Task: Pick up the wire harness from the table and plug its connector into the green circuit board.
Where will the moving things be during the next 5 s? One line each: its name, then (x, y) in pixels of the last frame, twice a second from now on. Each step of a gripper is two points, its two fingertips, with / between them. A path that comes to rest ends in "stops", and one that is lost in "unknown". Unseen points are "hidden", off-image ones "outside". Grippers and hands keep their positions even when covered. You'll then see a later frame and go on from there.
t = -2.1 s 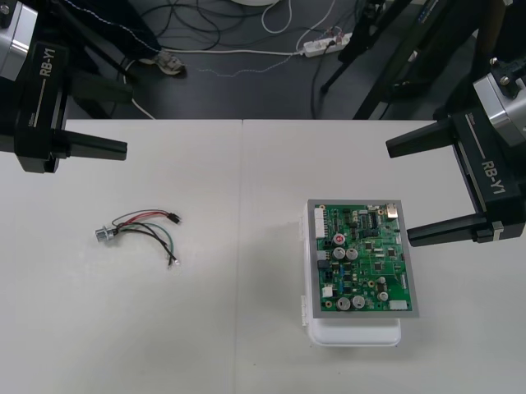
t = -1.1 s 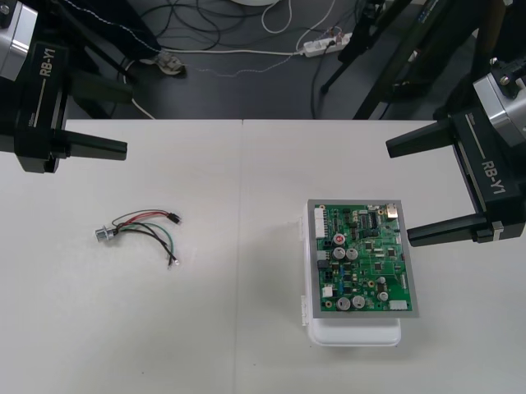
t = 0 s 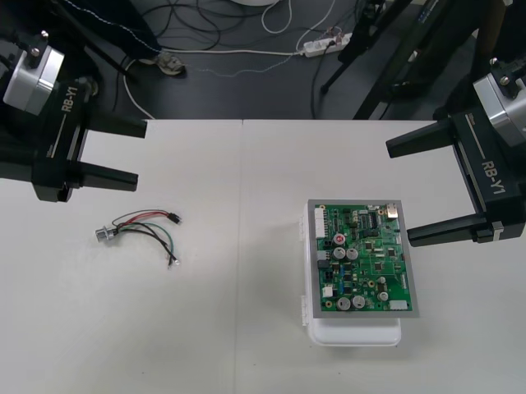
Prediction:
robot's left gripper: (134, 184)/(143, 139) (125, 212)/(133, 172) (83, 235)/(92, 197) (51, 247)/(62, 210) (39, 260)/(41, 226) (62, 245)/(63, 212) (105, 243)/(98, 212) (103, 240)/(93, 204) (101, 245)/(94, 201) (97, 252)/(95, 208) (103, 260)/(100, 218)
robot's right gripper: (406, 229)/(388, 152) (401, 237)/(384, 163) (436, 229)/(416, 149) (492, 242)/(462, 149) (513, 241)/(489, 141) (512, 246)/(491, 147) (520, 238)/(502, 141) (522, 234)/(504, 140) (523, 230)/(505, 139) (518, 231)/(500, 142) (511, 233)/(493, 145)

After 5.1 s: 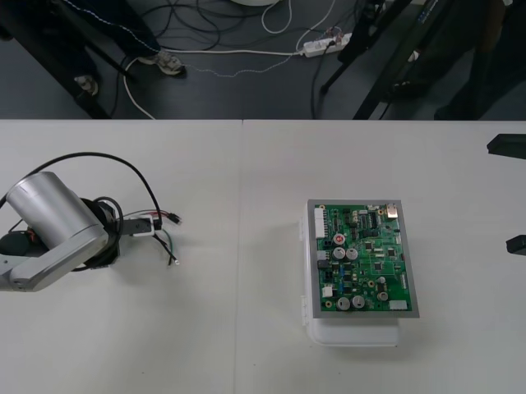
wire harness: (141, 232) (141, 232) (144, 231) (146, 227) (167, 187) (167, 125) (174, 78) (204, 61) (251, 71) (299, 80) (313, 85)
robot's left gripper: (104, 261)/(100, 219) (105, 262)/(101, 221) (109, 247)/(107, 233) (111, 243)/(109, 229) (137, 211)/(134, 196) (116, 157)/(110, 139) (120, 111)/(109, 90) (149, 88)/(137, 63) (184, 74)/(172, 45) (227, 90)/(218, 59) (246, 105)/(240, 74)
robot's right gripper: (510, 233)/(493, 146) (509, 234)/(492, 146) (507, 235)/(489, 148) (506, 235)/(488, 148) (506, 235)/(488, 148) (512, 234)/(490, 146) (523, 229)/(491, 140) (516, 223)/(480, 134) (516, 199)/(470, 122) (470, 163)/(441, 95) (468, 138)/(435, 79)

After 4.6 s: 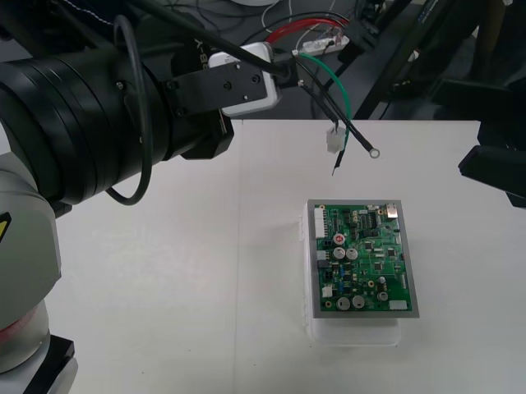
wire harness: (308, 82) (314, 85) (320, 88) (323, 90) (325, 88) (330, 88) (332, 88) stops
robot's left gripper: (236, 97)/(228, 66) (247, 104)/(240, 73) (248, 103)/(242, 71) (249, 101)/(242, 70) (251, 101)/(244, 70) (255, 101)/(249, 70) (258, 96)/(252, 64) (258, 95)/(253, 63) (259, 94)/(253, 62) (259, 94)/(253, 62) (260, 101)/(252, 55)
robot's right gripper: (465, 152)/(436, 89) (470, 129)/(439, 70) (433, 96)/(434, 48) (402, 70)/(403, 37) (409, 69)/(408, 39) (402, 59)/(403, 35) (389, 62)/(392, 38) (394, 46)/(396, 25) (395, 39)/(396, 28) (397, 27)/(397, 24) (397, 27)/(397, 24)

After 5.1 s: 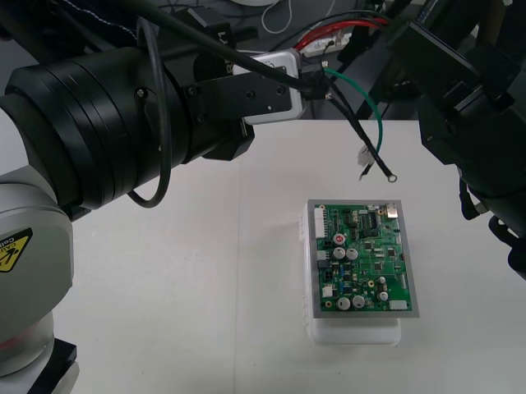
wire harness: (336, 89) (340, 96) (333, 152) (326, 185) (303, 225) (285, 248) (281, 242) stops
robot's left gripper: (261, 108)/(250, 46) (263, 121)/(246, 30) (215, 118)/(193, 25) (173, 130)/(157, 41) (140, 109)/(140, 29) (122, 115)/(144, 65) (175, 172)/(194, 130) (209, 200)/(225, 146) (236, 233)/(255, 171) (255, 244)/(276, 179) (258, 242)/(276, 183)
robot's right gripper: (397, 27)/(397, 24) (397, 27)/(397, 25) (375, 87)/(375, 82) (358, 151)/(357, 143) (306, 191)/(307, 183) (294, 218)/(294, 210) (291, 212)/(290, 203) (282, 215)/(282, 207) stops

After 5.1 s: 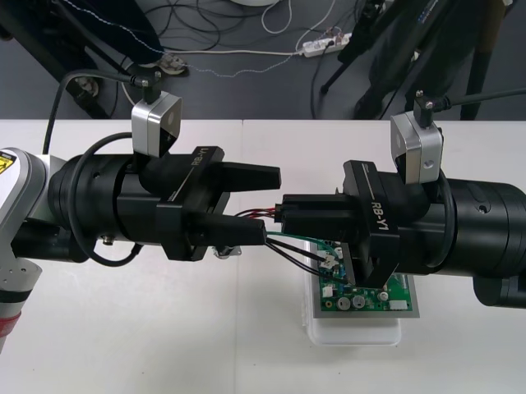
wire harness: (278, 240) (278, 240) (278, 240) (278, 238) (278, 238) (271, 232) (252, 222) (236, 226) (222, 231) (229, 253) (241, 251)
robot's left gripper: (260, 235)/(275, 188) (263, 223)/(272, 197) (266, 215)/(269, 204) (267, 210)/(268, 209) (267, 209)/(267, 208) (263, 209)/(263, 208) (237, 197)/(237, 197) (215, 200)/(215, 199) (205, 220)/(205, 219) (213, 244)/(213, 243) (227, 246)/(227, 245)
robot's right gripper: (281, 214)/(281, 206) (281, 214)/(281, 206) (281, 214)/(281, 206) (282, 211)/(282, 203) (281, 230)/(280, 191) (284, 261)/(280, 188) (339, 283)/(326, 209) (400, 302)/(380, 232) (414, 249)/(405, 183) (438, 238)/(430, 176) (444, 257)/(430, 199)

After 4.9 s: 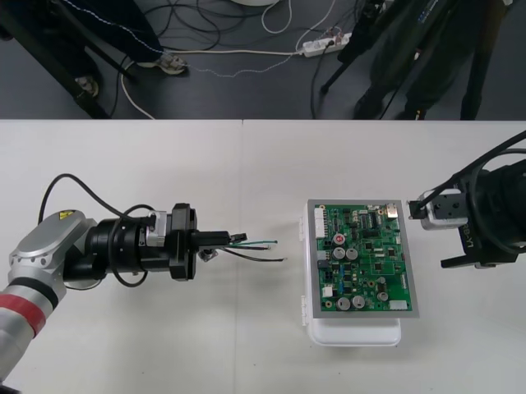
wire harness: (238, 249) (255, 260) (269, 274) (275, 268) (280, 273) (282, 276) stops
robot's left gripper: (224, 243)/(224, 243) (242, 256)/(242, 255) (265, 264)/(265, 264) (281, 256)/(281, 255) (290, 263)/(290, 263) (295, 265)/(295, 265) stops
robot's right gripper: (443, 256)/(430, 197) (452, 252)/(441, 196) (450, 267)/(437, 214) (431, 265)/(421, 213) (427, 272)/(415, 220) (415, 270)/(405, 219) (414, 267)/(404, 216) (415, 275)/(407, 224) (411, 276)/(406, 226) stops

